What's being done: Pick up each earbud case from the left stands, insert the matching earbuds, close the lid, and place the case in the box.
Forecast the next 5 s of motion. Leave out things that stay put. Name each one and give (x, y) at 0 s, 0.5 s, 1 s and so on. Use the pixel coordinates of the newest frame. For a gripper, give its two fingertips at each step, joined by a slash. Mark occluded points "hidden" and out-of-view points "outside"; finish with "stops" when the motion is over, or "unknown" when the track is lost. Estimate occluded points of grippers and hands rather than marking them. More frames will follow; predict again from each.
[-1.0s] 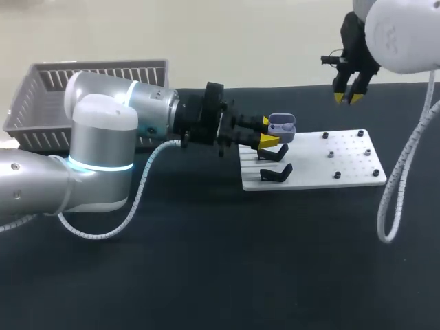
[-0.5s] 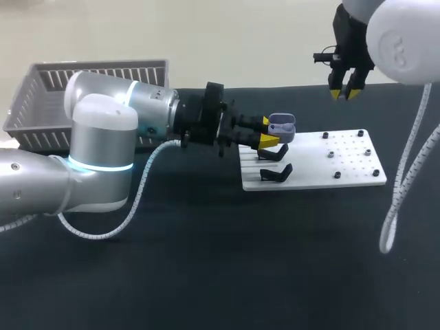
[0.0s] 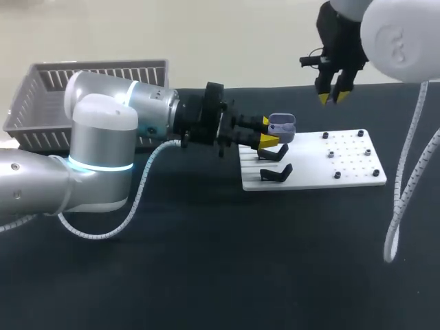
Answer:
purple earbud: (330, 103) (302, 112) (283, 119) (279, 121) (276, 123) (277, 126) stops
robot's right gripper: (326, 101)/(335, 100) (301, 104)/(309, 102) (279, 119)/(287, 116) (275, 120)/(283, 117) (272, 122)/(280, 120) (273, 125)/(281, 122) (274, 126)/(282, 123) (266, 116)/(293, 109) (287, 92)/(334, 91) (291, 110)/(336, 114) (290, 116)/(336, 118)

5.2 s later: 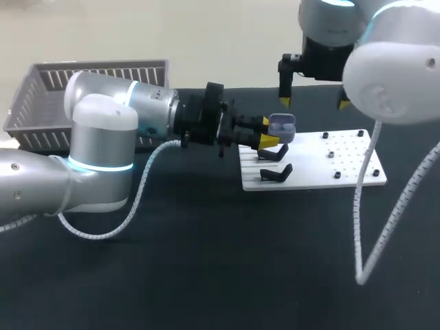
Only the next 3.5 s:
purple earbud case: (281, 129) (281, 129) (281, 129) (281, 129) (281, 130) (274, 127) (254, 116) (235, 105)
robot's left gripper: (279, 131)/(278, 142) (279, 131)/(278, 142) (279, 131)/(278, 142) (279, 131)/(278, 142) (279, 131)/(278, 142) (279, 131)/(278, 142) (279, 131)/(278, 142) (249, 111)/(250, 122)
robot's right gripper: (292, 104)/(339, 107) (298, 99)/(346, 103) (292, 101)/(337, 103) (288, 112)/(332, 112) (285, 120)/(330, 119) (296, 98)/(343, 102) (307, 90)/(356, 88) (311, 93)/(357, 89)

